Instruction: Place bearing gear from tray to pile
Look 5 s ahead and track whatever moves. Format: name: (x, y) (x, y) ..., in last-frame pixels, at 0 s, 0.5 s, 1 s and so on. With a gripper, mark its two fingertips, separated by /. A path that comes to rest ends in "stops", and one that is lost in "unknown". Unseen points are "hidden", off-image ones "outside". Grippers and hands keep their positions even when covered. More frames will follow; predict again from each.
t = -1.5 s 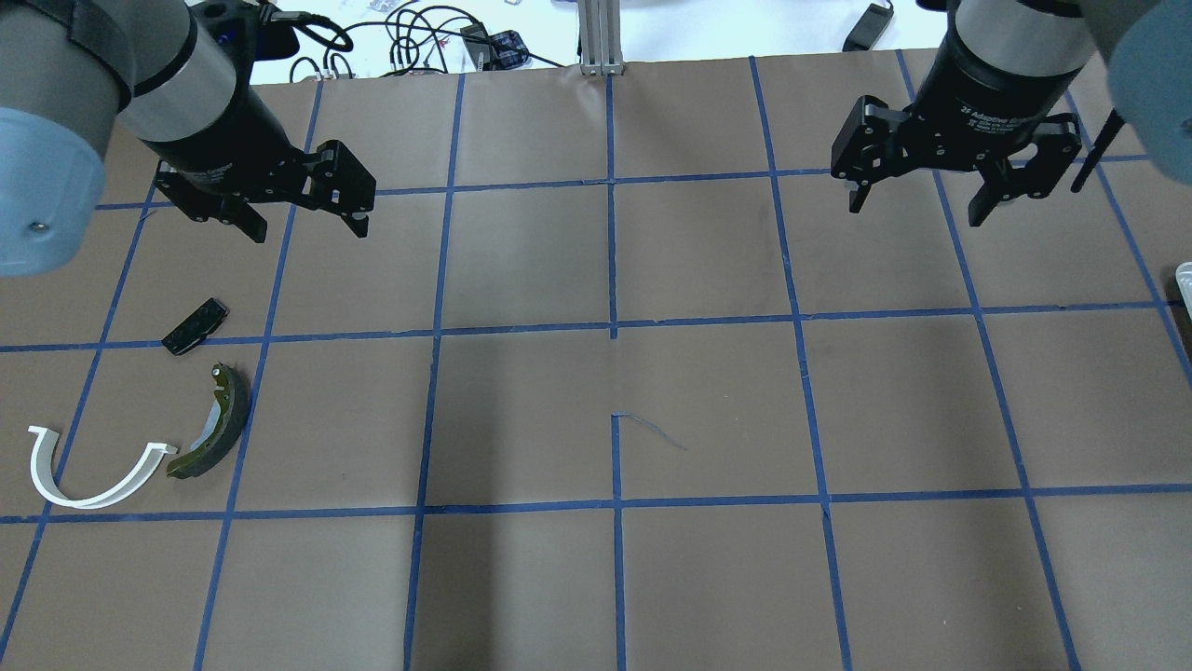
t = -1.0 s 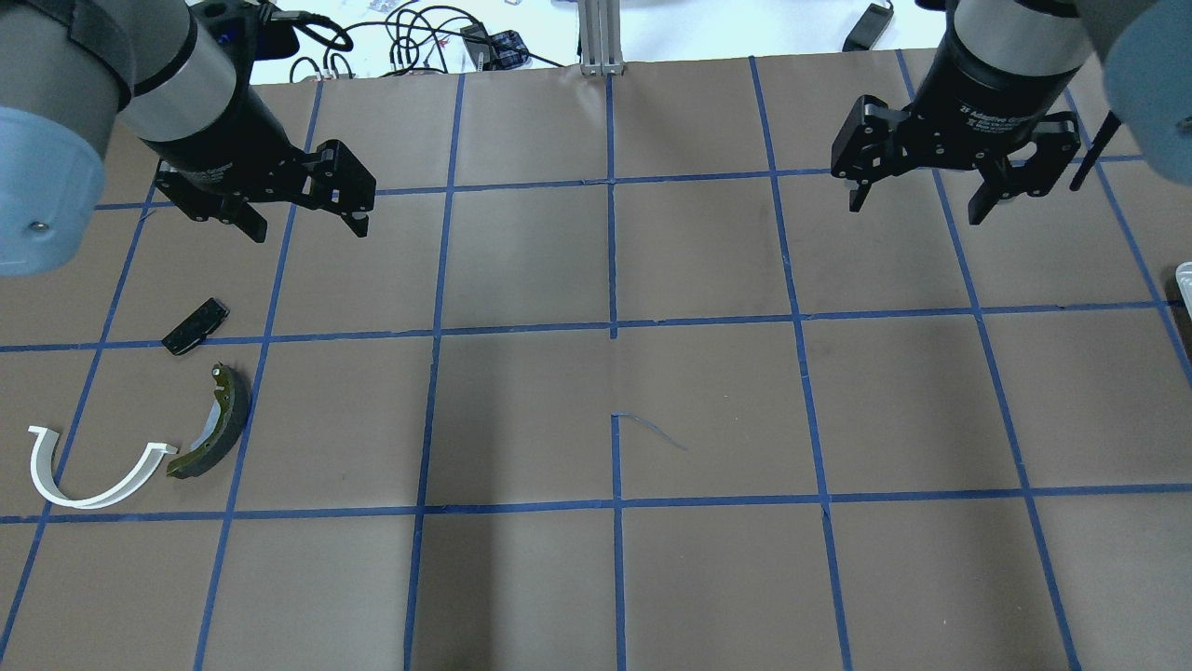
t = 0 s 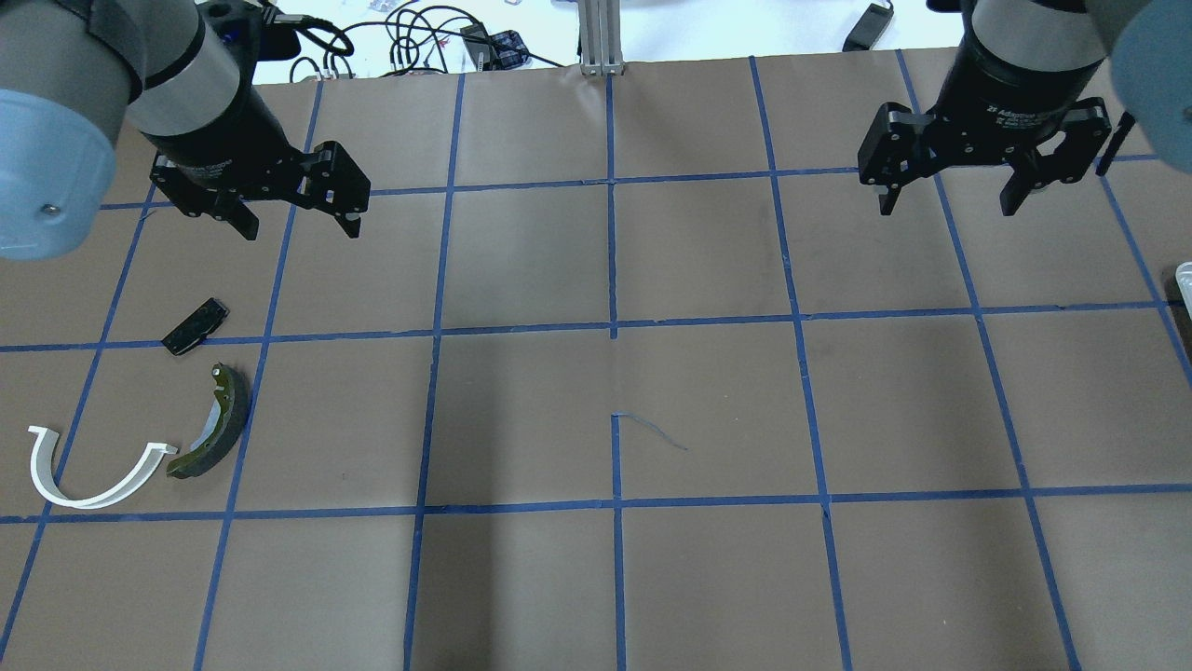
robot's right gripper: (891, 207)/(1004, 205) (1014, 206)/(1121, 187) outside outside outside outside outside outside outside outside outside

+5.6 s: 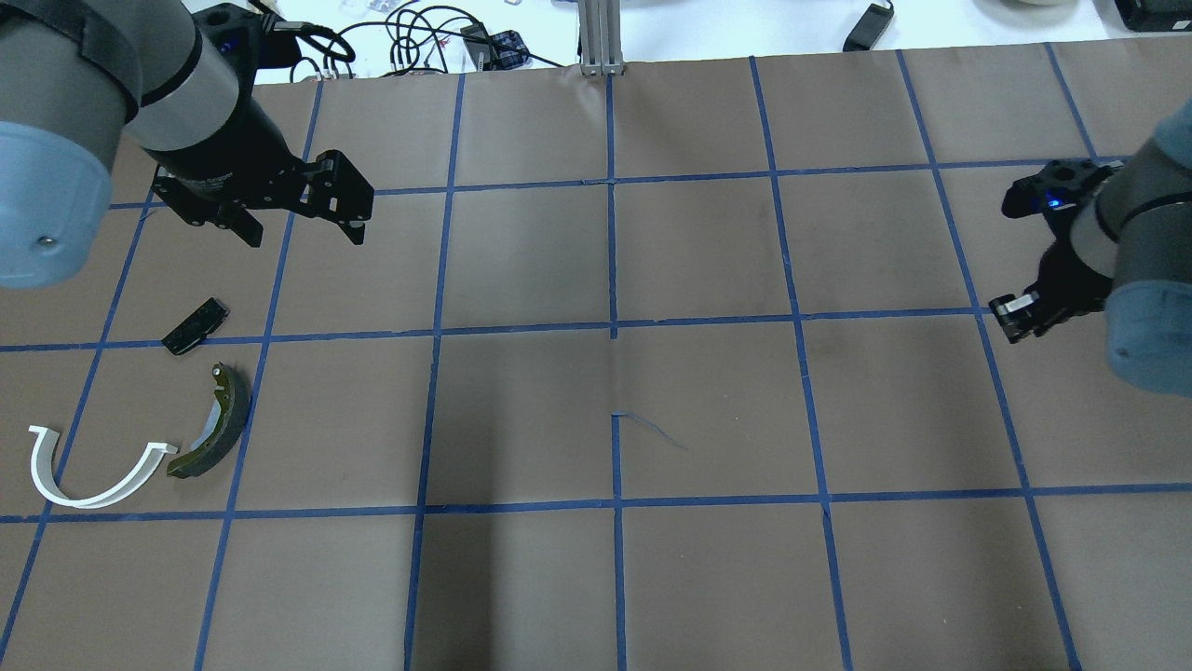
robot's left gripper: (256, 236)/(351, 234) (257, 237)/(351, 234) (256, 237)/(351, 235) (257, 238)/(351, 235) (257, 238)/(352, 235) (267, 235)/(361, 232) (390, 231)/(475, 231) (522, 262)/(594, 261) (562, 315)/(628, 311) (548, 326)/(611, 324) (553, 336)/(610, 334)
robot's right gripper: (1021, 331)/(1041, 326) (844, 341)/(864, 341) (750, 339)/(768, 341) (636, 329)/(653, 333) (625, 306)/(685, 319) (757, 254)/(832, 264) (984, 263)/(1056, 253) (1174, 310)/outside outside outside outside

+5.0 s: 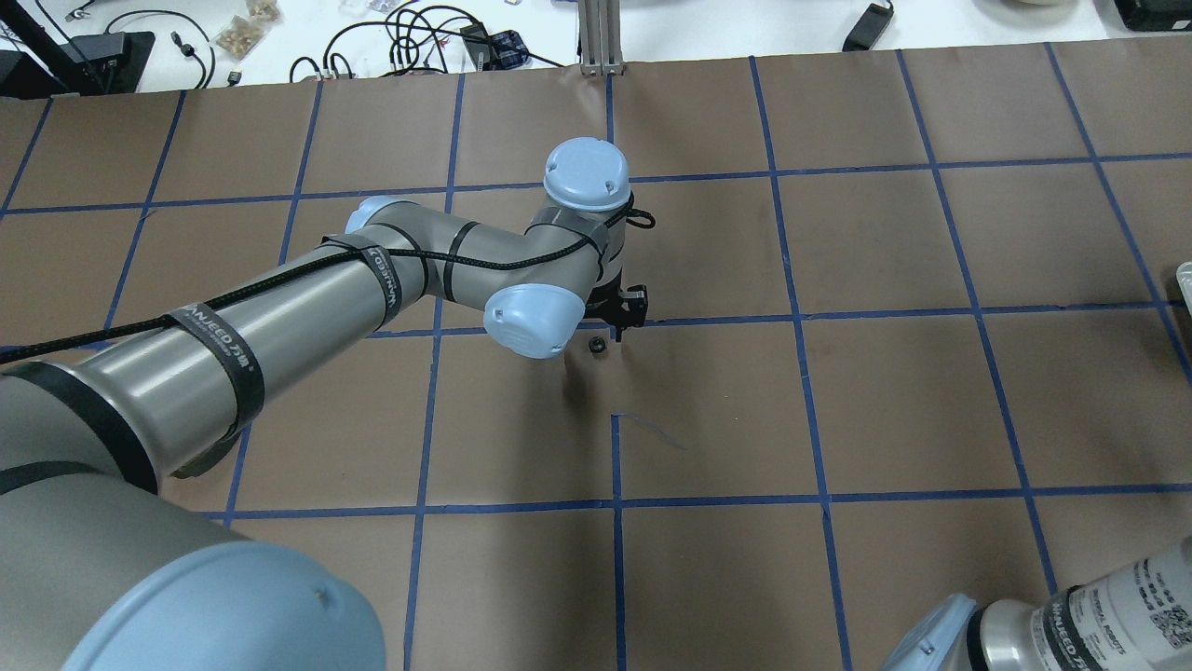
small black bearing gear: (596, 345) (596, 345) (596, 345) (572, 337) (436, 317) (288, 318) (199, 332) (185, 337) (184, 337) (184, 337) hidden
robot's left gripper: (554, 337)/(610, 335) (561, 348)/(612, 346) (578, 346)/(598, 345) (560, 326)/(577, 325) (428, 316)/(444, 315) (268, 319)/(284, 319) (174, 327)/(190, 329) (159, 331)/(184, 334) (141, 308)/(203, 316) (277, 269)/(342, 273) (450, 291)/(514, 281)
robot's right gripper: outside outside (1146, 319)/(1163, 315) (951, 332)/(969, 334) (768, 330)/(785, 336) (657, 323)/(673, 330) (634, 302)/(680, 321) (719, 238)/(794, 239) (789, 161)/(885, 155) (806, 169)/(902, 147) (806, 176)/(907, 161)

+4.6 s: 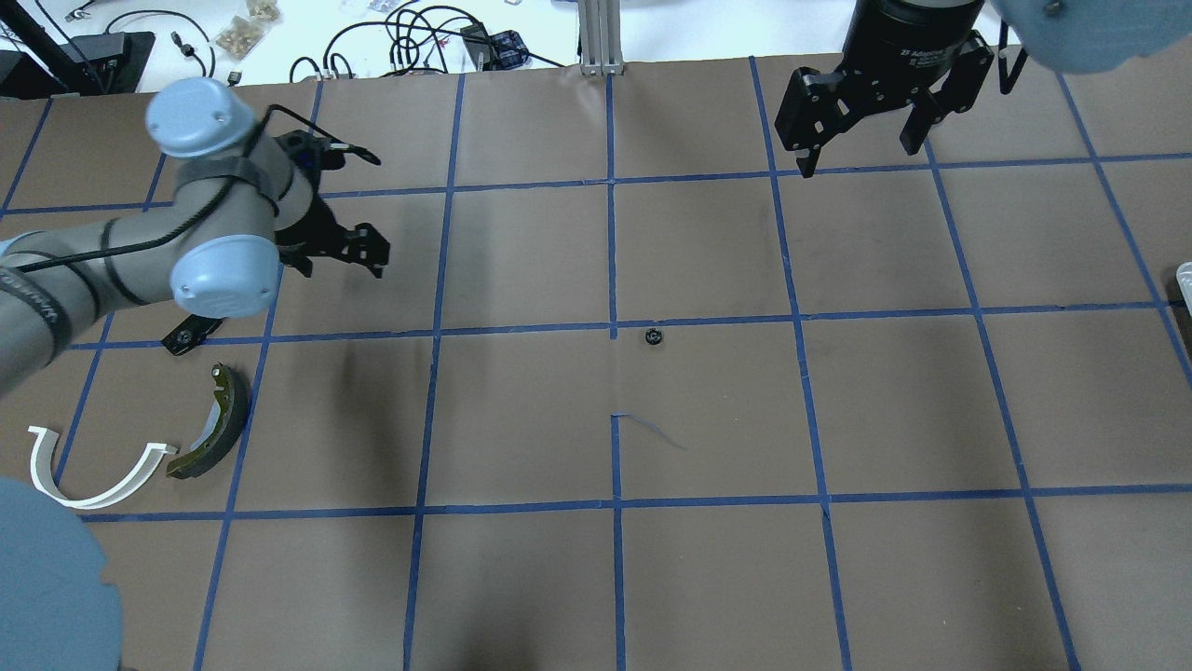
small black bearing gear: (654, 335) (654, 335) (654, 335) (654, 335) (654, 335) (654, 335) (568, 311) (446, 276) (306, 272) (145, 304) (108, 333)
robot's left gripper: (315, 271)/(380, 270) (479, 293)/(544, 283) (572, 306)/(637, 295) (601, 328)/(665, 317) (613, 337)/(668, 328) (631, 339)/(656, 334) (625, 334)/(642, 332) (483, 281)/(500, 280) (289, 259)/(307, 260) (115, 301)/(131, 303) (89, 330)/(103, 333)
robot's right gripper: (808, 172)/(905, 149) (806, 180)/(908, 168) (807, 189)/(908, 181) (810, 177)/(912, 171) (809, 169)/(912, 166) (807, 171)/(910, 168) (806, 172)/(909, 169) stops

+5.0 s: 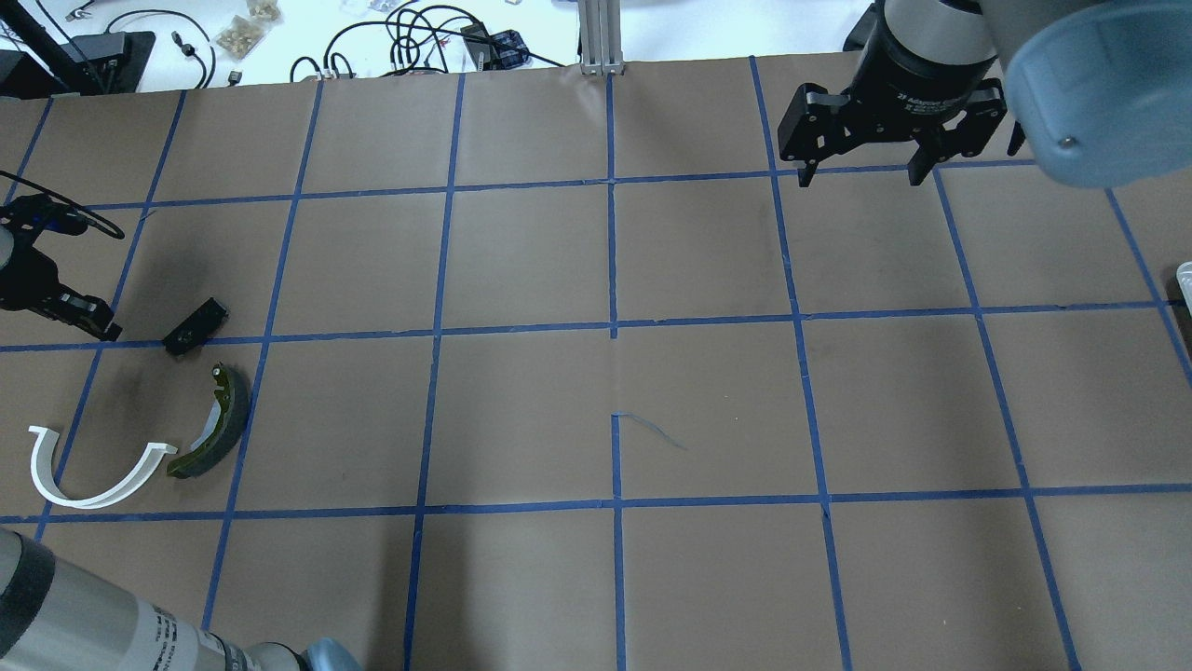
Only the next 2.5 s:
small black bearing gear: (108, 334) (120, 350) (128, 362) stops
robot's left gripper: (90, 331)/(104, 334) (88, 341)/(116, 346) (109, 262)/(172, 271) (250, 184)/(331, 189) (271, 188)/(367, 188) (245, 208)/(342, 204)

